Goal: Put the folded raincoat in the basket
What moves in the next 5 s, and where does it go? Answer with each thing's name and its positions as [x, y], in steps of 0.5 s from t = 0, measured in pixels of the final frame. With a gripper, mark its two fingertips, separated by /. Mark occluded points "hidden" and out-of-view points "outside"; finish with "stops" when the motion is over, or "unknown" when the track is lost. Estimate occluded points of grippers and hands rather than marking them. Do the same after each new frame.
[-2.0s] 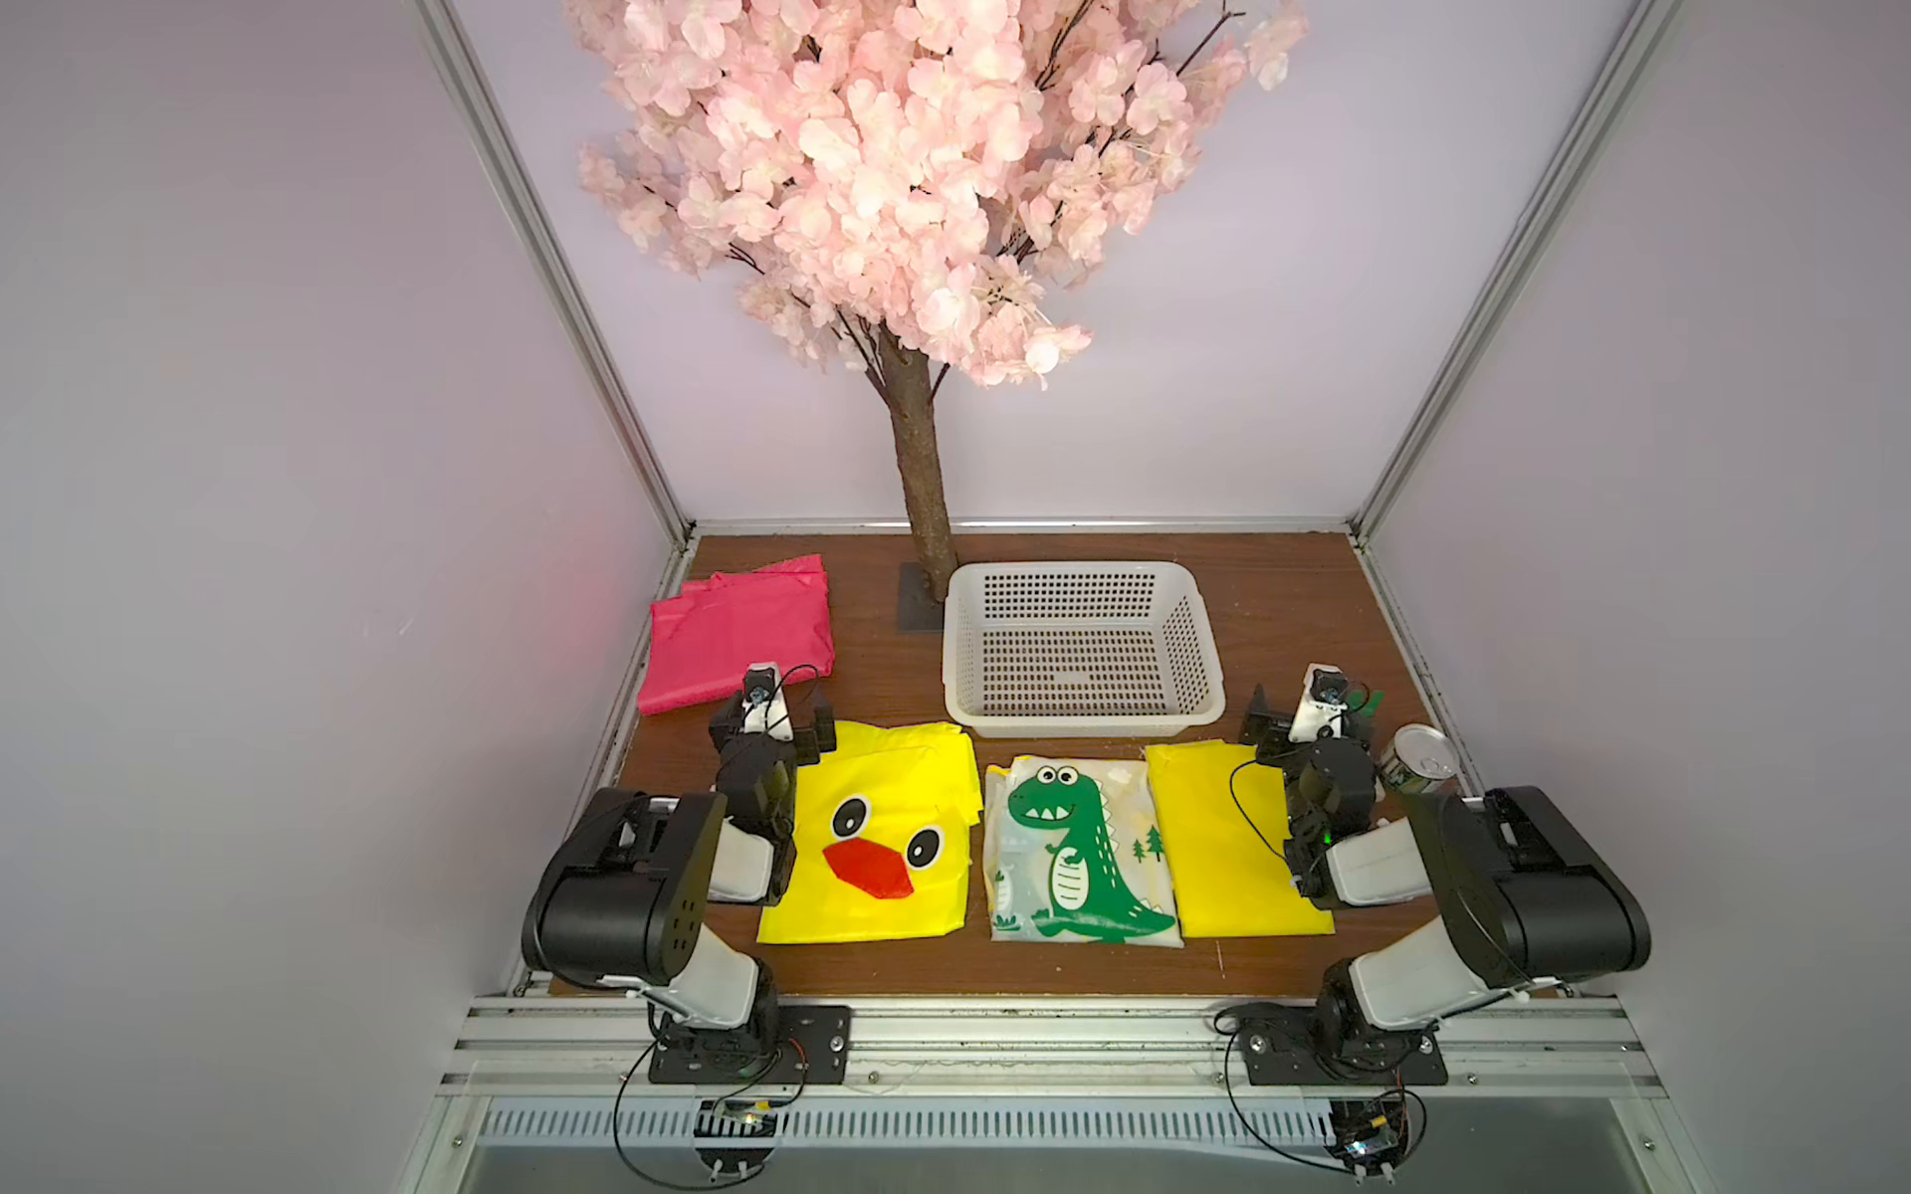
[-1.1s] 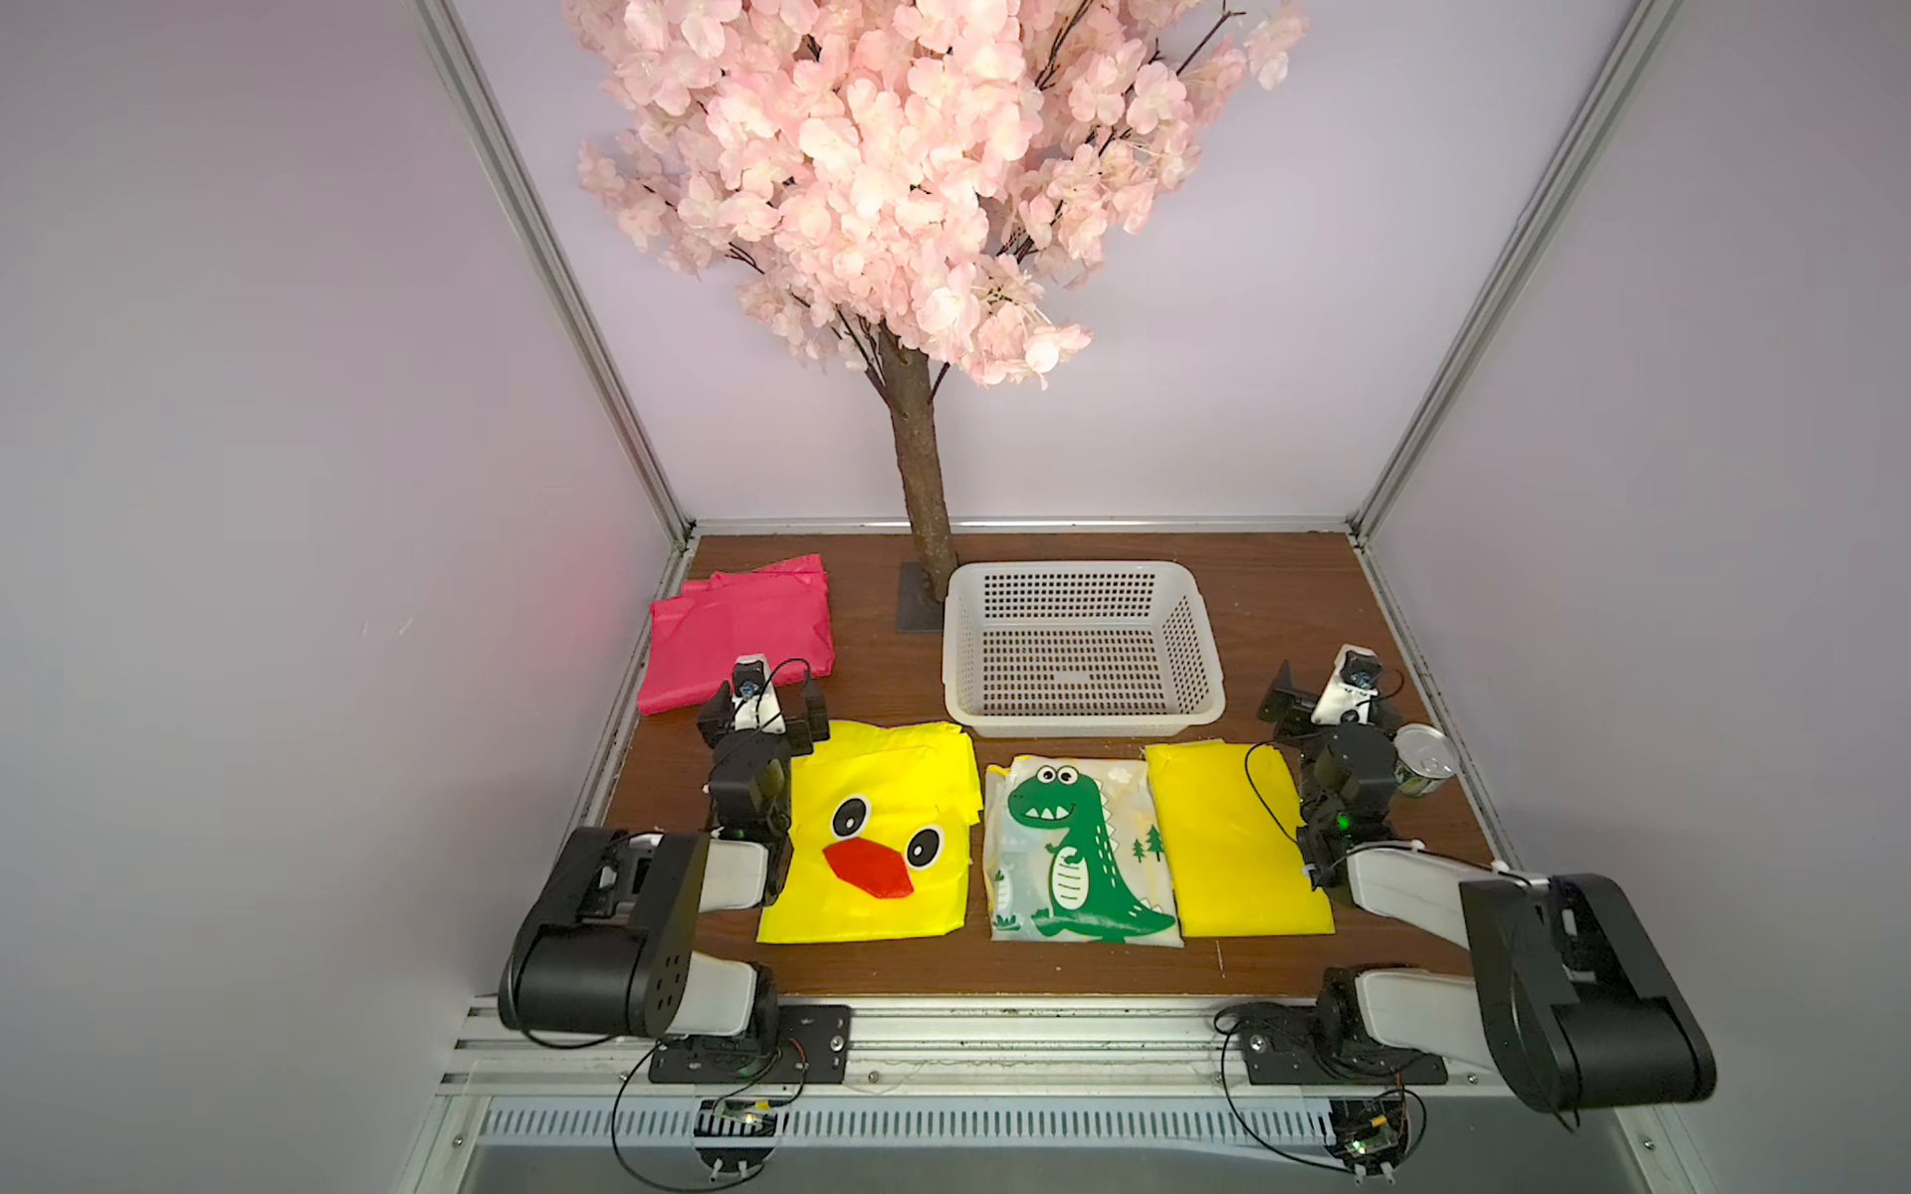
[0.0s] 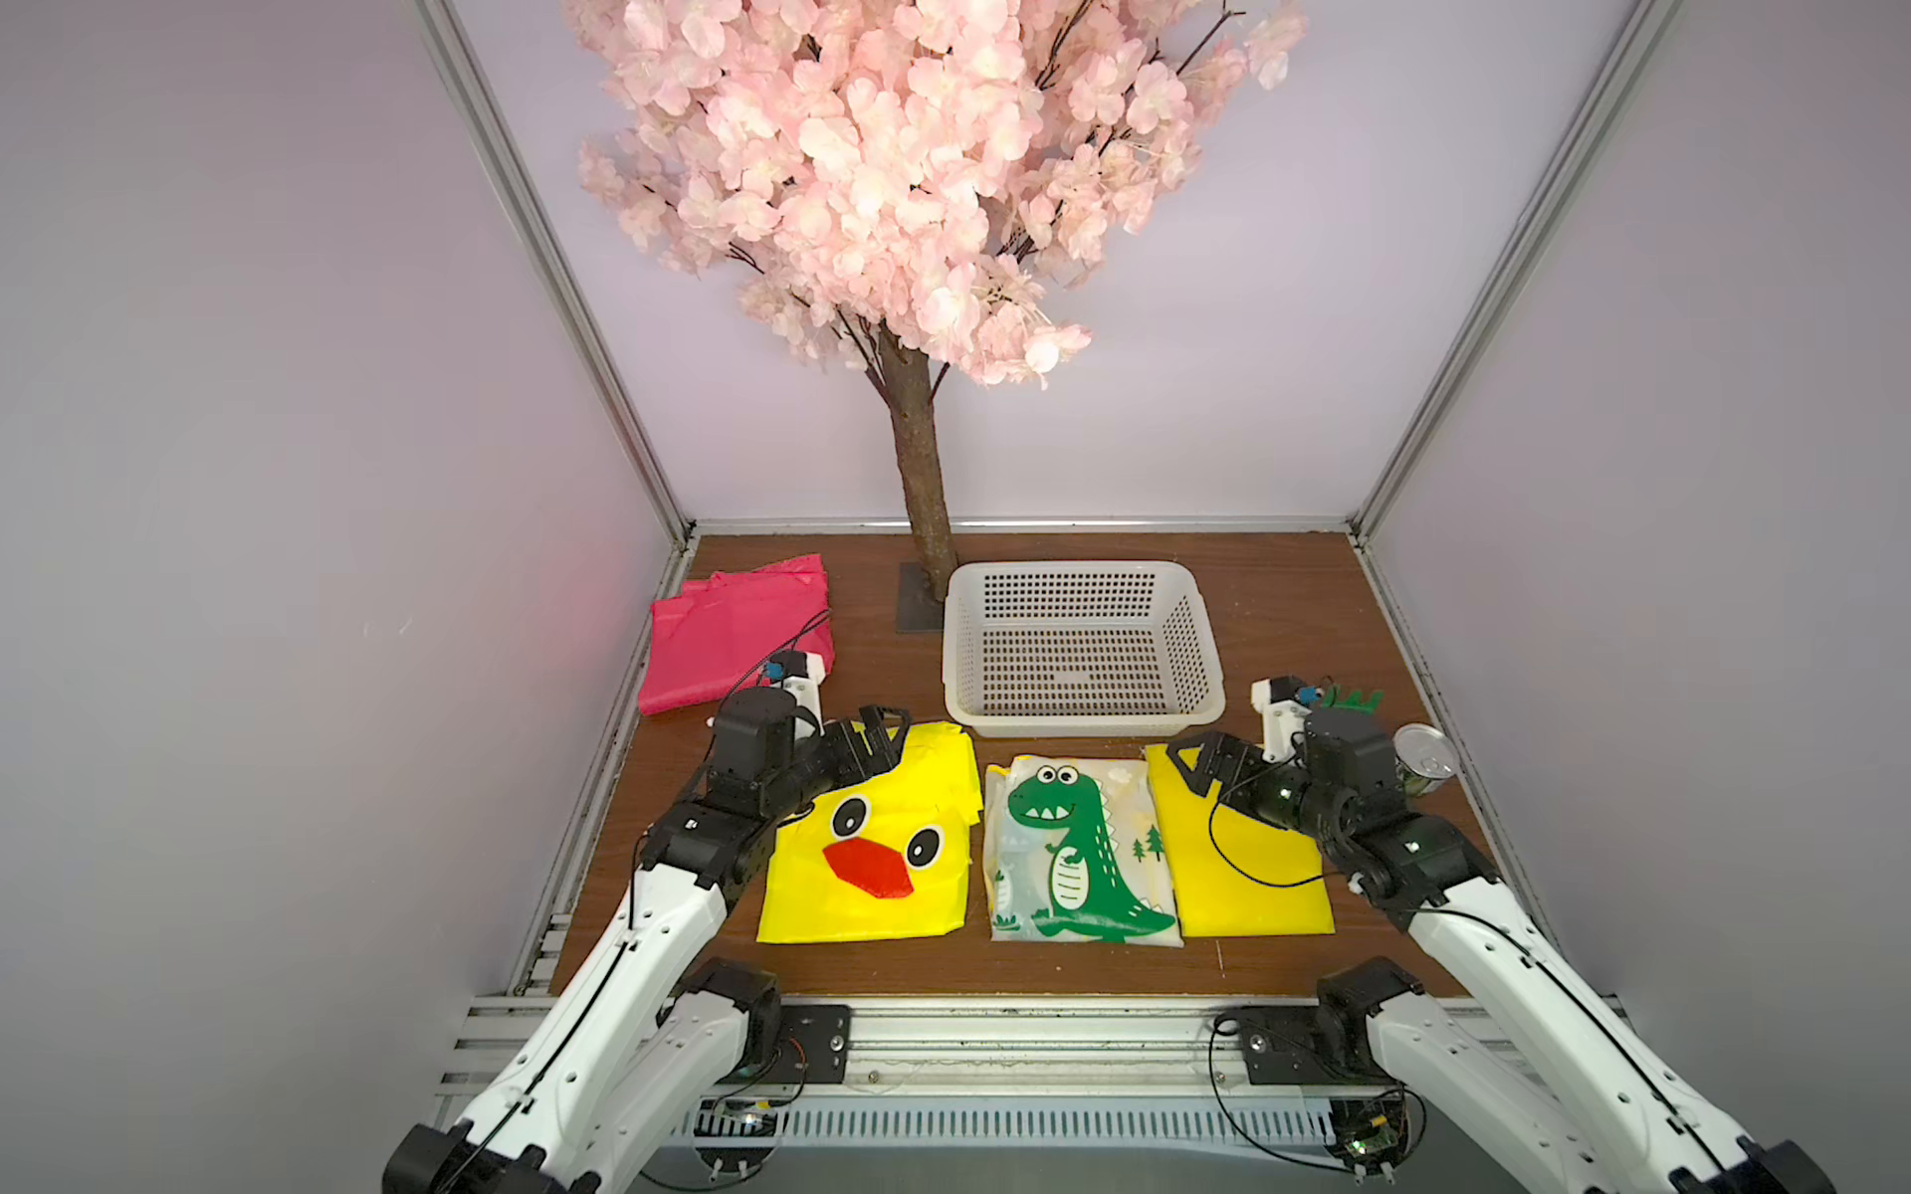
dinosaur print raincoat: [1081, 851] [1081, 851] [1081, 851] [1080, 851] [1076, 851] [1079, 850] [1084, 819] [1094, 732] [1096, 615] [1075, 633] [1069, 645]
robot's left gripper: [850, 737]/[909, 717] [940, 830]/[997, 824] [953, 856]/[1010, 847] [972, 860]/[1029, 855] [991, 860]/[1023, 858] [1009, 856]/[1011, 855] [1014, 834]/[1015, 834] [1033, 728]/[1035, 727] [1032, 626]/[1033, 626] [1017, 637]/[1018, 637] [1004, 654]/[1027, 649]
robot's right gripper: [1168, 749]/[1214, 770] [1111, 846]/[1160, 858] [1117, 853]/[1168, 866] [1115, 856]/[1163, 869] [1125, 861]/[1150, 867] [1141, 869]/[1141, 869] [1140, 839]/[1140, 839] [1122, 743]/[1122, 743] [1141, 624]/[1141, 624] [1121, 641]/[1121, 641] [1121, 653]/[1123, 654]

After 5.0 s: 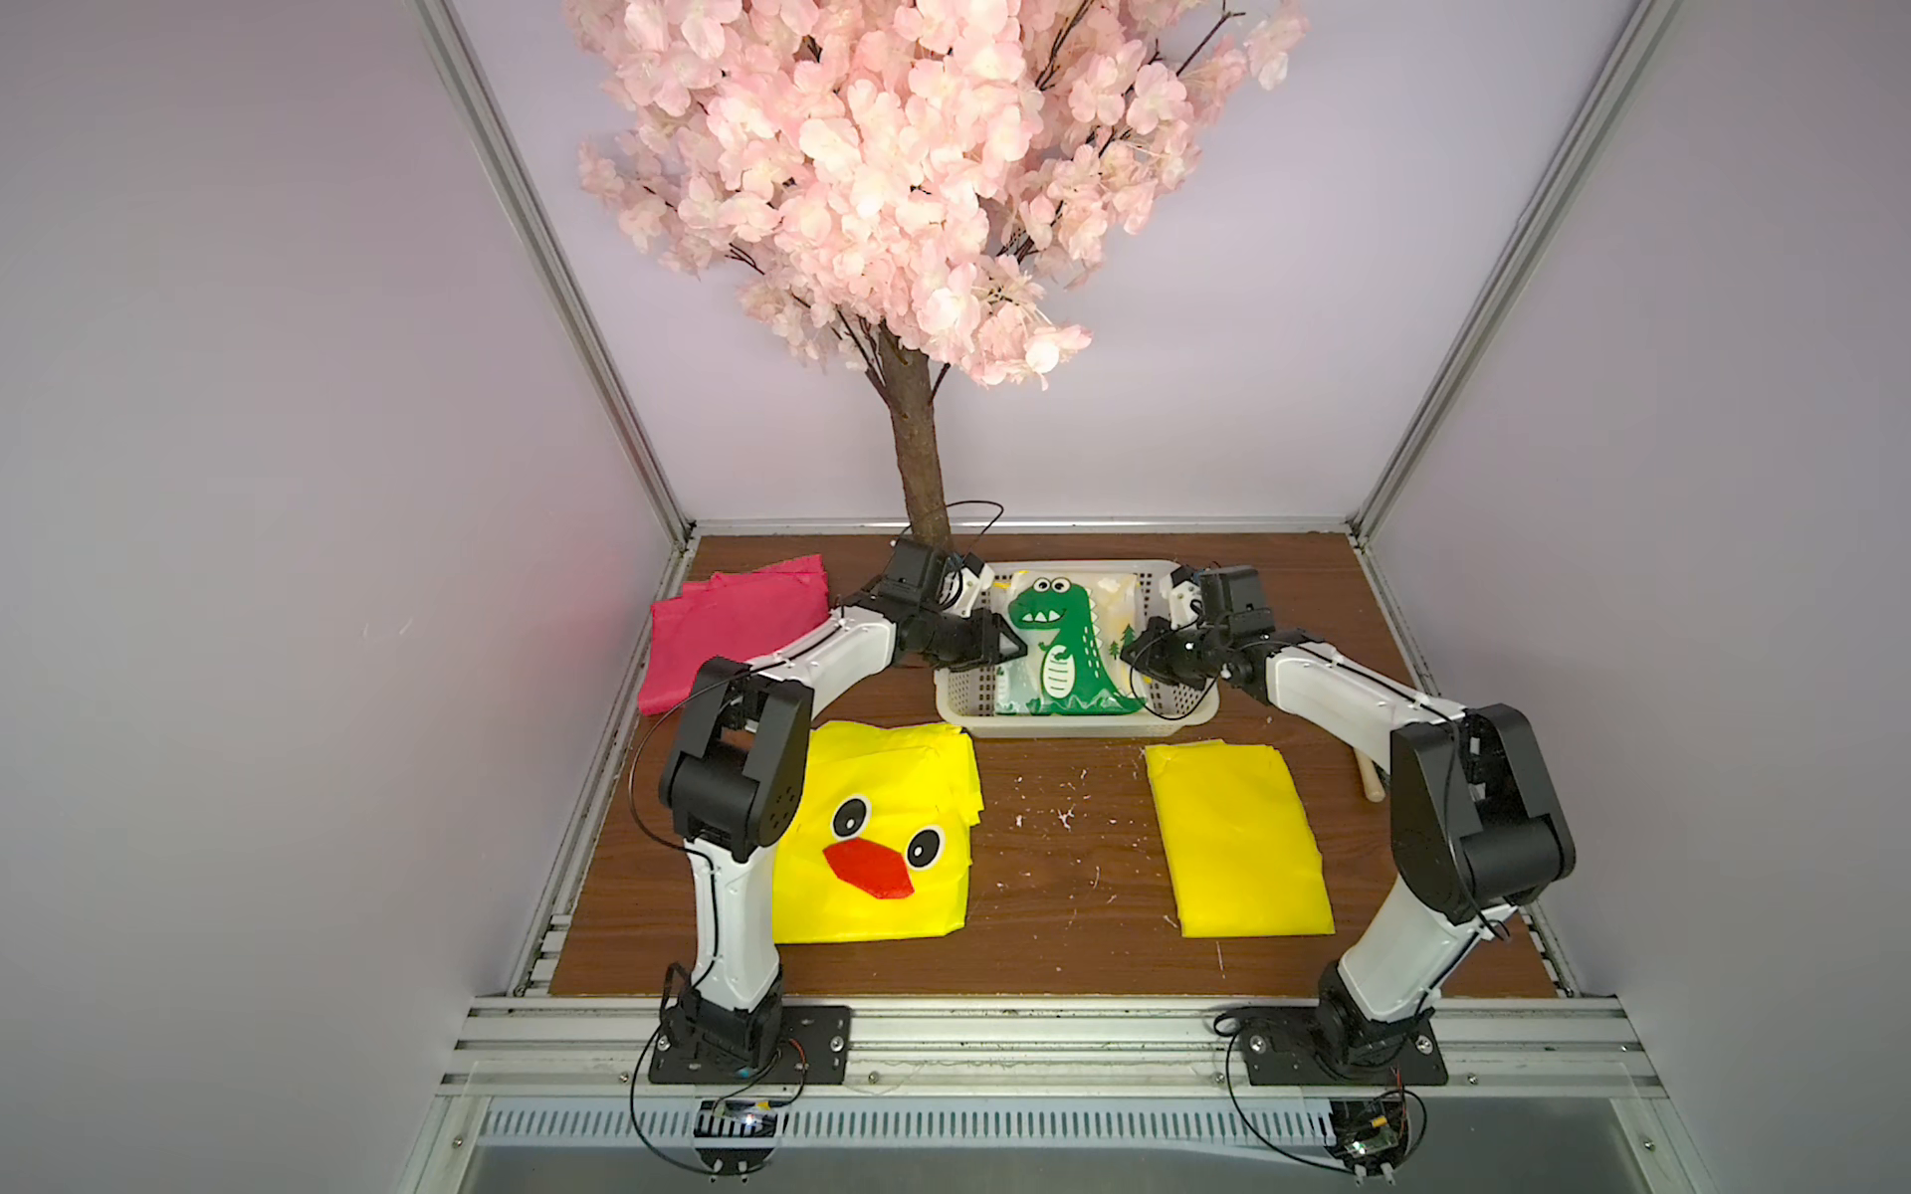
yellow duck face raincoat: [872, 833] [866, 839] [866, 839] [866, 839] [866, 839] [866, 839] [866, 839] [866, 839] [863, 839] [881, 848] [983, 863]
robot's left gripper: [1004, 654]/[1027, 649] [990, 621]/[1042, 616] [999, 590]/[1053, 586] [973, 571]/[1033, 562] [946, 569]/[1010, 561] [850, 658]/[916, 639] [789, 790]/[856, 754] [761, 831]/[826, 783] [762, 840]/[827, 791] [766, 843]/[830, 793] [802, 841]/[865, 798]
robot's right gripper: [1121, 653]/[1123, 654] [1111, 632]/[1146, 648] [1059, 595]/[1095, 604] [1039, 632]/[1075, 642] [1050, 575]/[1087, 585] [984, 693]/[1022, 688] [945, 825]/[986, 807] [937, 858]/[980, 842] [931, 851]/[955, 842] [972, 854]/[972, 854] [1074, 853]/[1074, 853]

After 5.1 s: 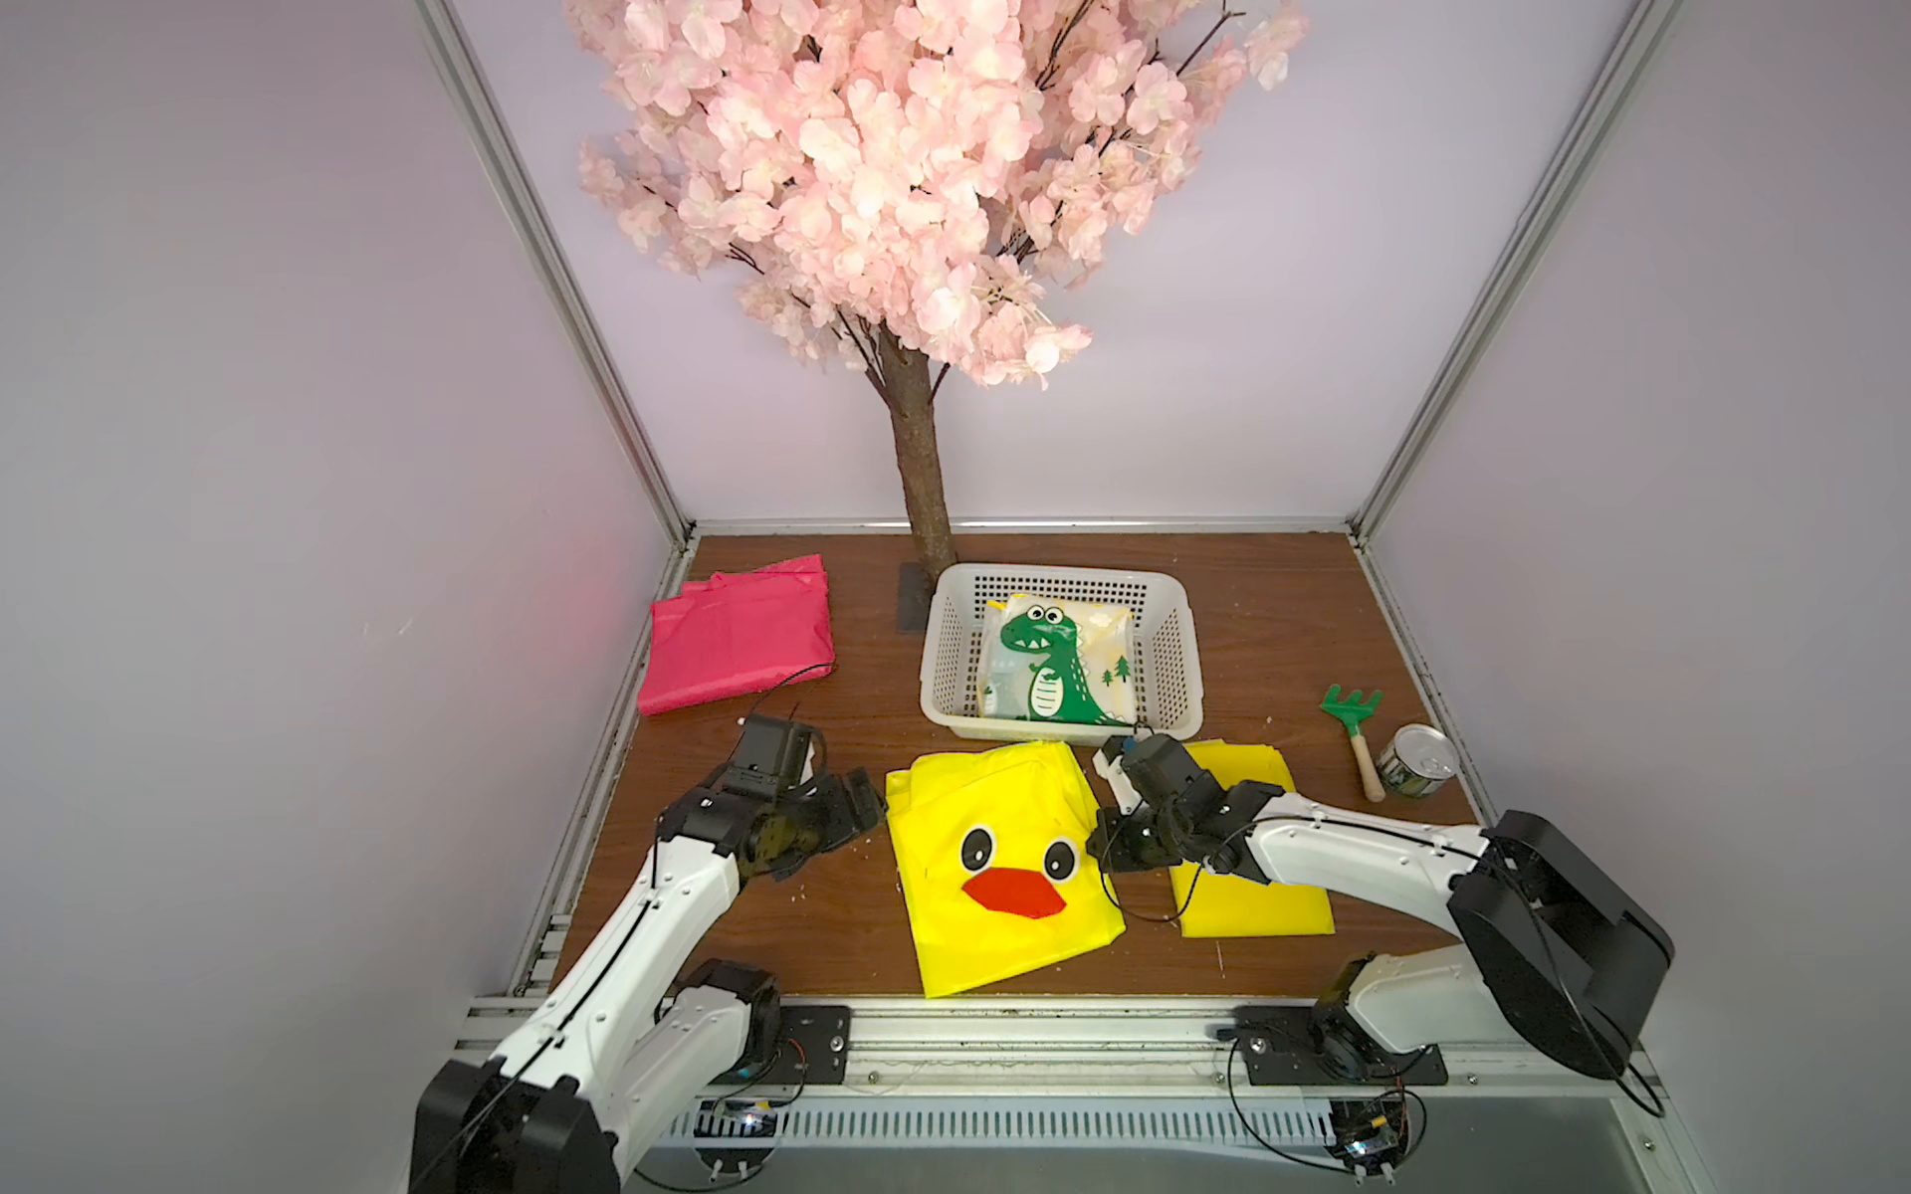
yellow duck face raincoat: [1003, 866] [1009, 869] [1003, 866] [995, 862] [987, 832] [1002, 761] [1039, 672] [1059, 624] [1060, 637] stops
robot's left gripper: [820, 843]/[886, 805] [870, 869]/[935, 845] [905, 865]/[929, 855] [919, 842]/[920, 841] [915, 807]/[917, 807] [925, 739]/[926, 739] [953, 634]/[954, 633] [985, 594]/[987, 593] [987, 619]/[989, 618] [947, 607]/[1004, 591] [979, 545]/[1037, 536]
robot's right gripper: [1087, 849]/[1087, 849] [1075, 848]/[1101, 846] [1077, 853]/[1079, 853] [1078, 868]/[1078, 868] [1062, 849]/[1062, 849] [1070, 764]/[1070, 764] [1112, 654]/[1112, 654] [1133, 619]/[1133, 619] [1132, 660]/[1132, 660] [1119, 647]/[1155, 657] [1108, 560]/[1144, 570]

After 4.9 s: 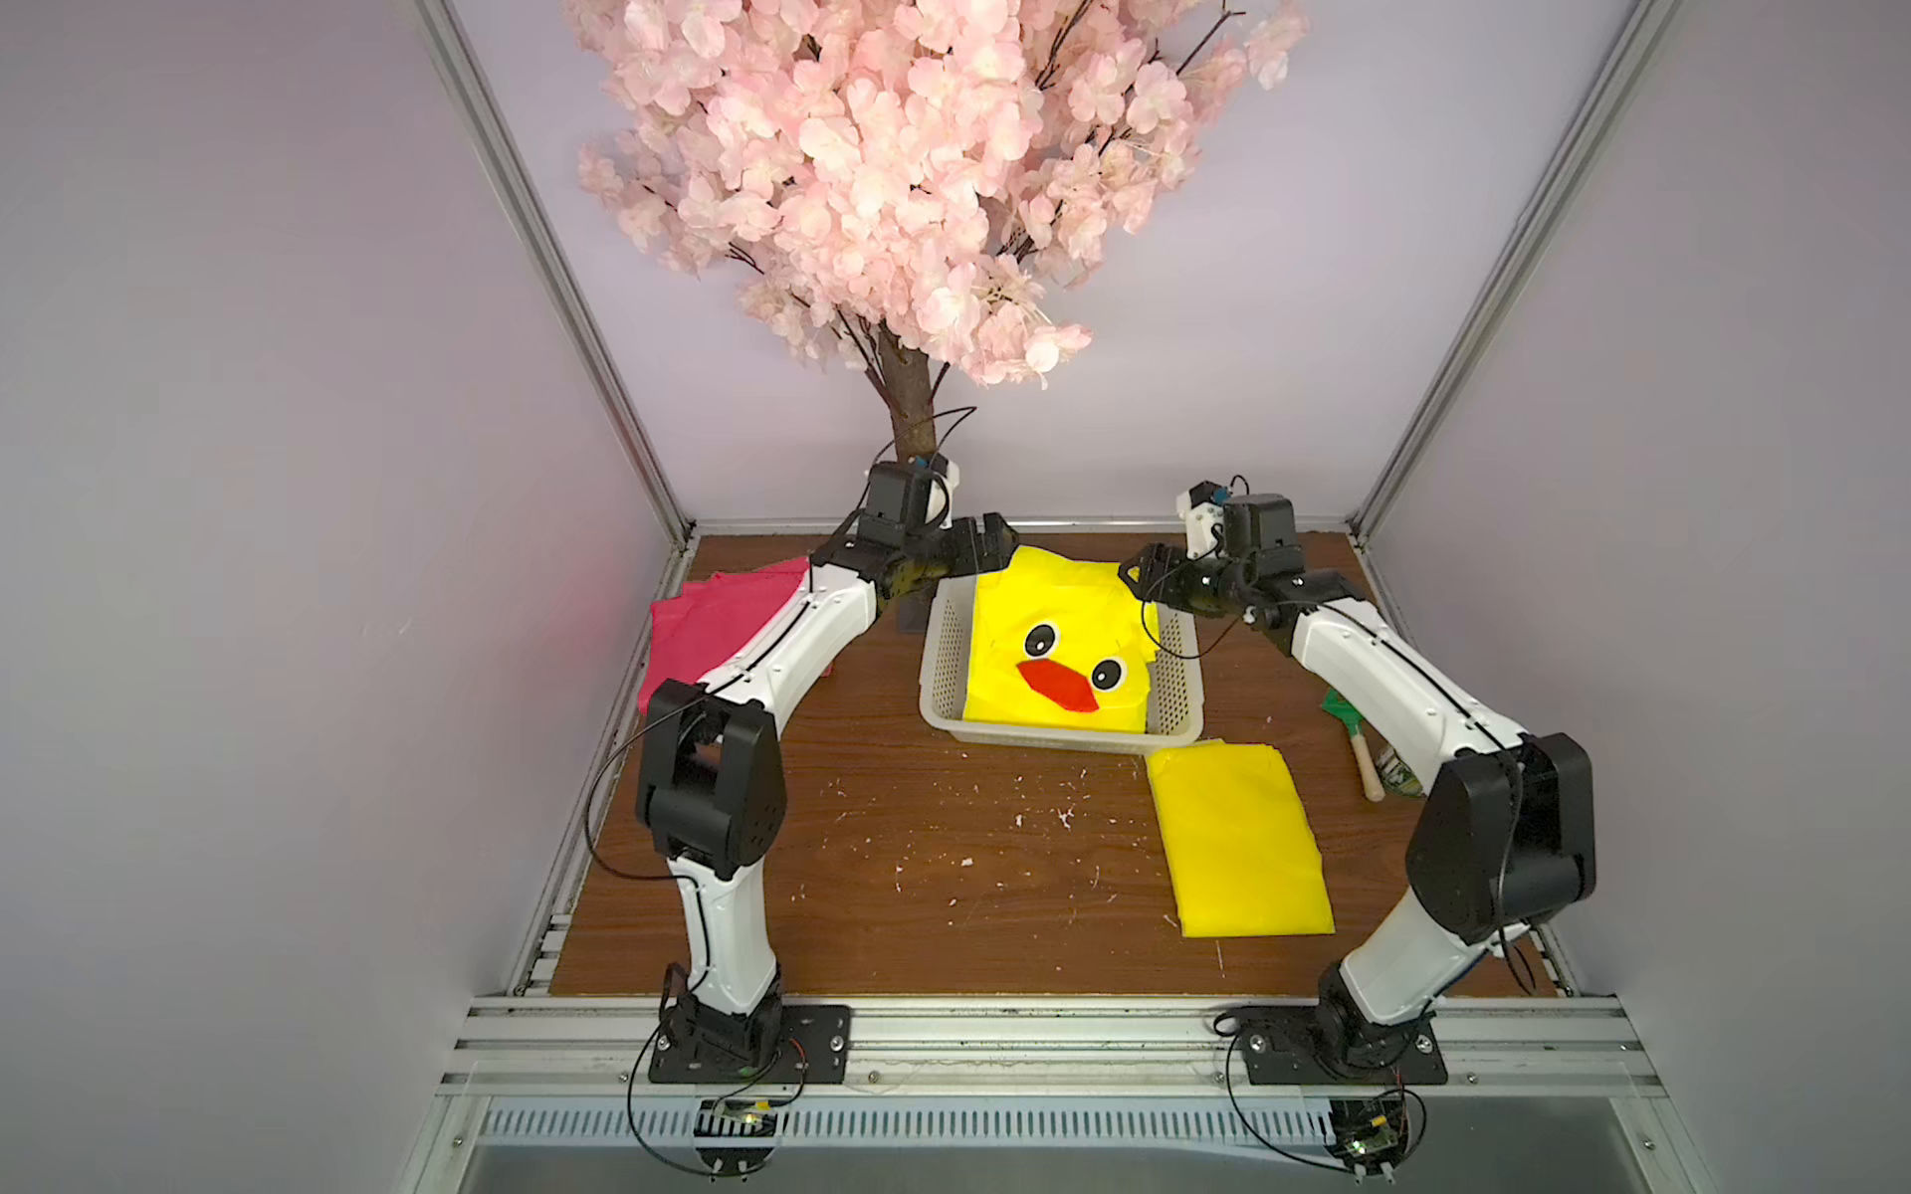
robot's left gripper: [961, 550]/[1020, 540] [1003, 617]/[1057, 608] [997, 642]/[1049, 631] [1011, 562]/[1066, 552] [1005, 649]/[1059, 642] [1009, 623]/[1065, 618] [1024, 569]/[1085, 569] [1077, 720]/[1140, 742] [1106, 784]/[1165, 811] [1122, 802]/[1179, 830] [1138, 793]/[1193, 822]
robot's right gripper: [1120, 571]/[1157, 581] [1059, 633]/[1093, 641] [1059, 640]/[1094, 648] [1065, 596]/[1102, 604] [1073, 657]/[1110, 662] [1072, 639]/[1110, 645] [1086, 578]/[1124, 583] [1200, 682]/[1243, 695] [1271, 773]/[1313, 805] [1294, 787]/[1341, 832] [1276, 811]/[1317, 861]

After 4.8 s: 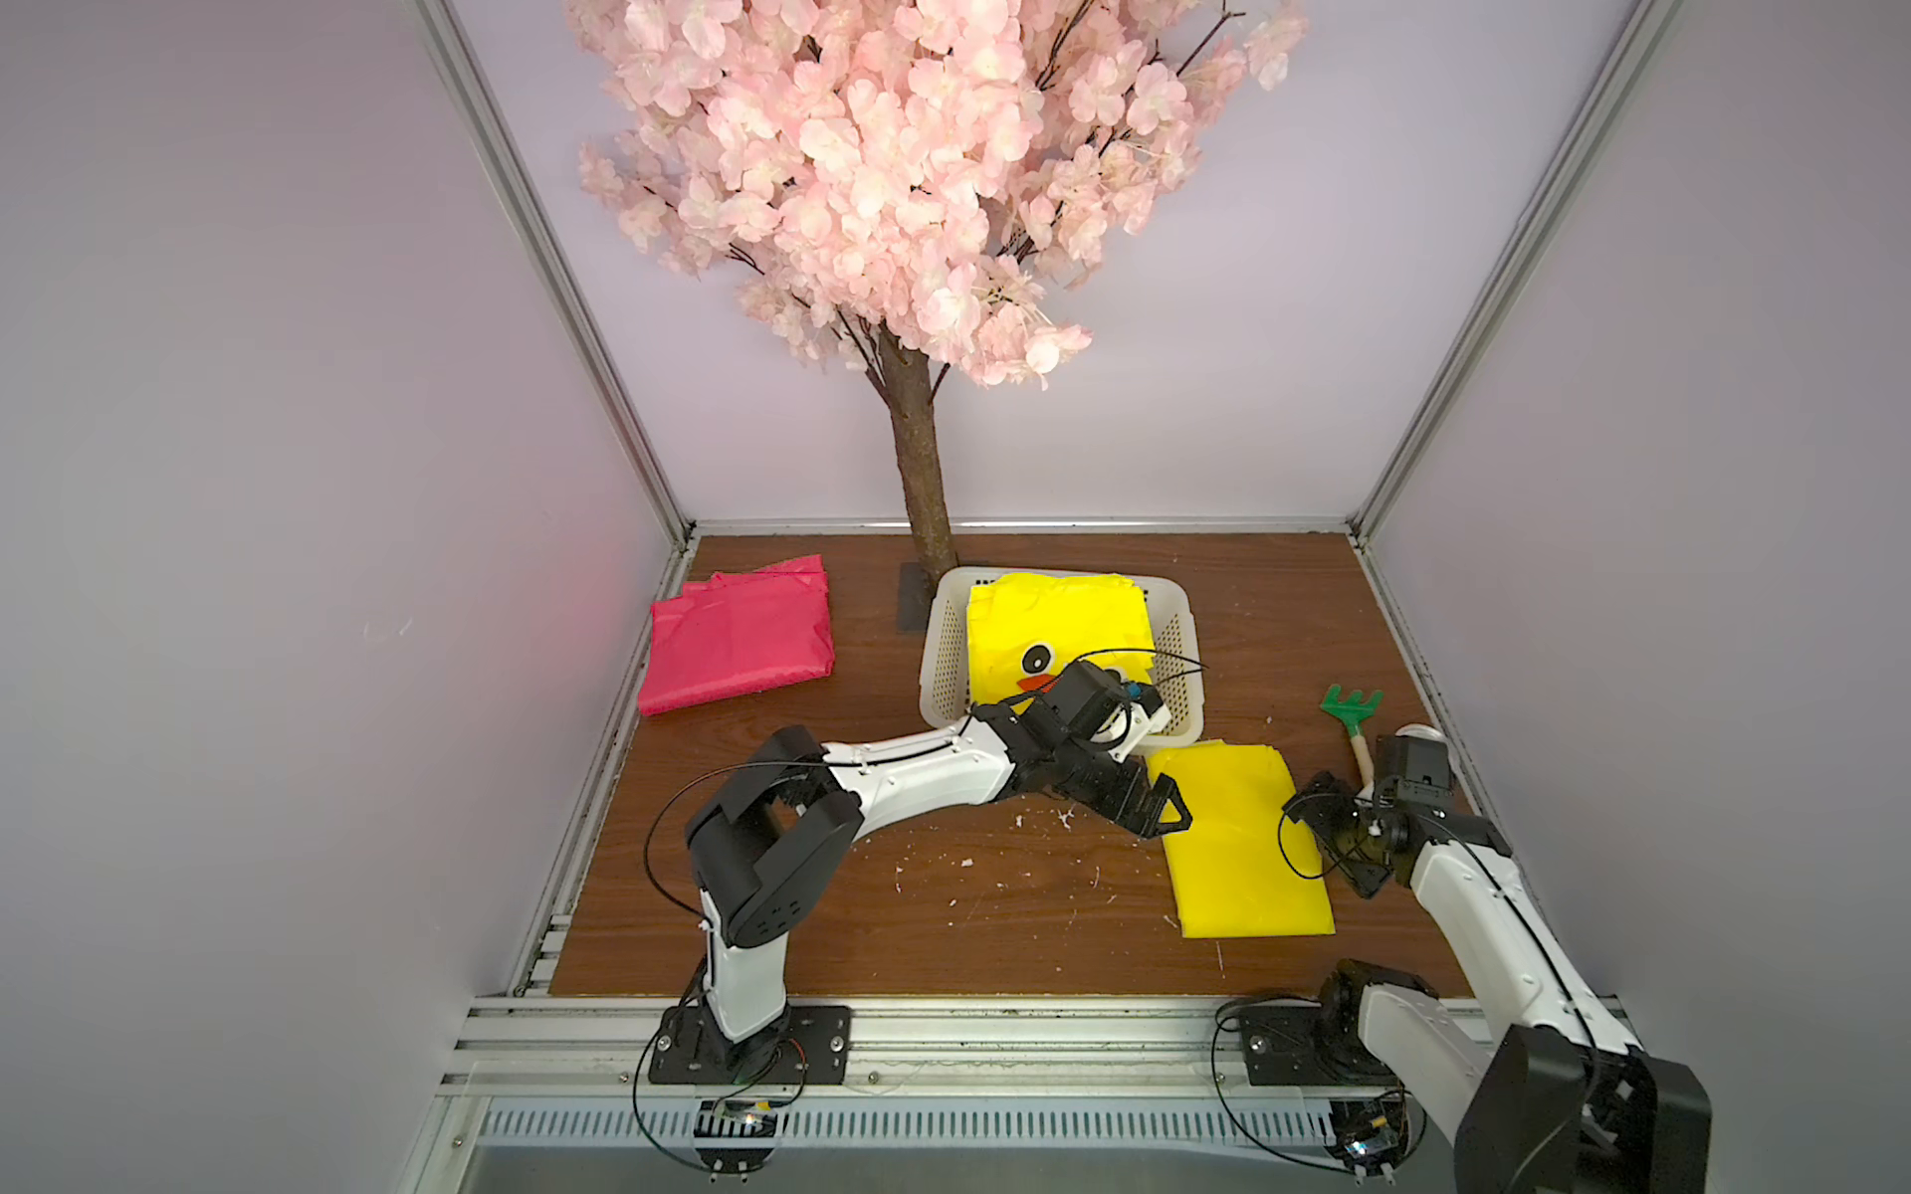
plain yellow raincoat: [1239, 839] [1233, 839] [1206, 845] [1205, 847] [1204, 850] [1203, 851] [1203, 851] [1203, 851] [1223, 841] [1281, 801] [1319, 741]
robot's left gripper: [1133, 796]/[1189, 824] [1137, 795]/[1192, 825] [1105, 829]/[1160, 855] [1109, 817]/[1164, 832] [1126, 811]/[1174, 824] [1074, 840]/[1130, 865] [1107, 833]/[1155, 860] [1132, 852]/[1150, 863] [1156, 858]/[1157, 859] [1232, 807]/[1234, 808] [1288, 749]/[1290, 750]
robot's right gripper: [1287, 804]/[1330, 853] [1263, 810]/[1299, 859] [1213, 823]/[1250, 867] [1236, 841]/[1275, 878] [1236, 843]/[1269, 875] [1237, 842]/[1270, 873] [1234, 841]/[1267, 871] [1238, 843]/[1264, 867] [1256, 845]/[1256, 845] [1287, 786]/[1287, 786] [1328, 733]/[1328, 733]

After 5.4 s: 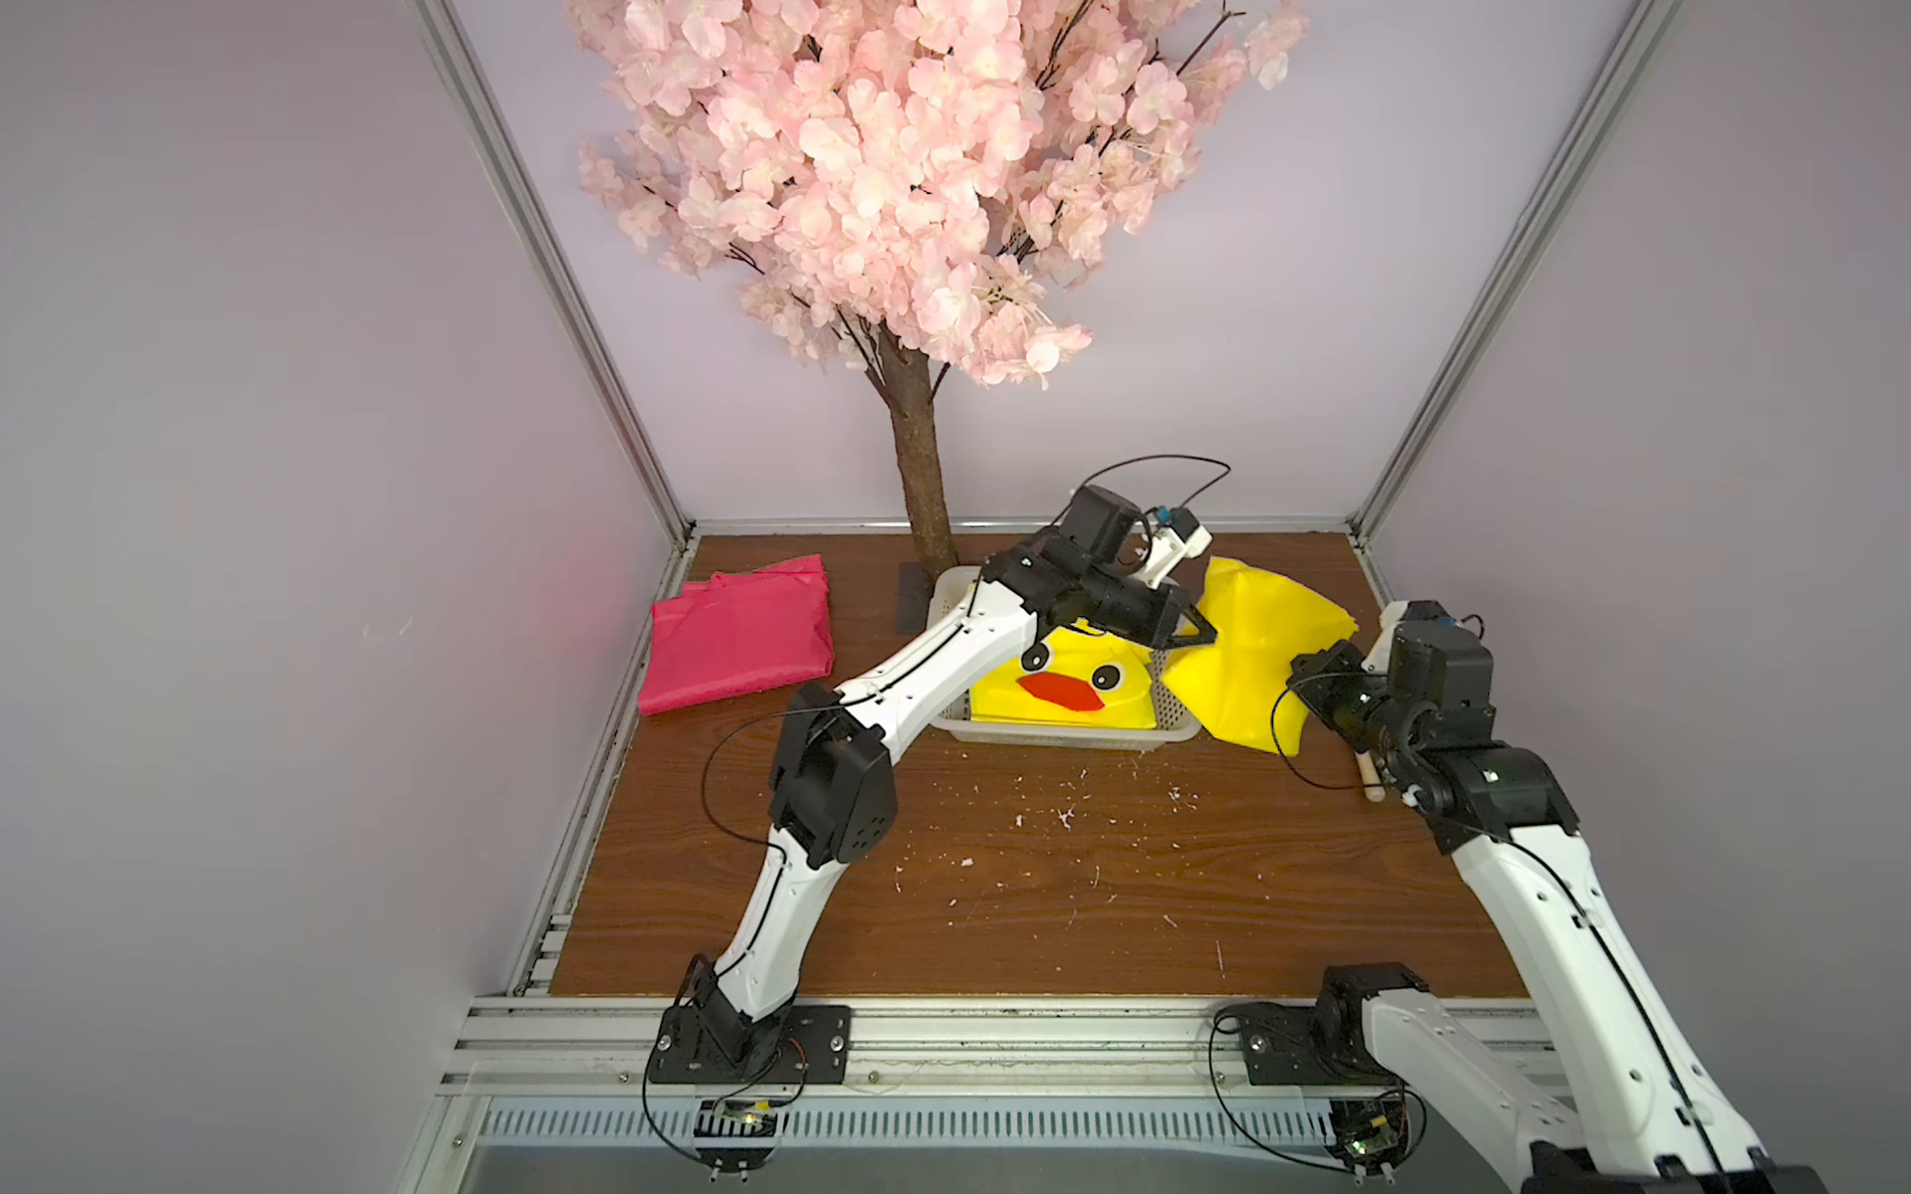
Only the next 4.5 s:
plain yellow raincoat: [1257, 651] [1150, 588] [1109, 616] [1069, 645] stops
robot's left gripper: [1214, 636]/[1215, 636] [1087, 591]/[1088, 591] [1013, 634]/[1014, 634] [996, 663]/[1013, 664] [978, 587]/[1036, 594] [1010, 623]/[1059, 618] [1009, 666]/[1057, 659] [1033, 565]/[1080, 560] [1025, 639]/[1068, 630] [1027, 566]/[1074, 561]
robot's right gripper: [1295, 660]/[1295, 660] [1201, 592]/[1201, 592] [1115, 613]/[1115, 613] [1107, 645]/[1125, 656] [1113, 587]/[1146, 605] [1060, 652]/[1090, 664] [1063, 656]/[1095, 670] [1071, 578]/[1101, 594] [1068, 641]/[1097, 656] [1068, 587]/[1097, 602]

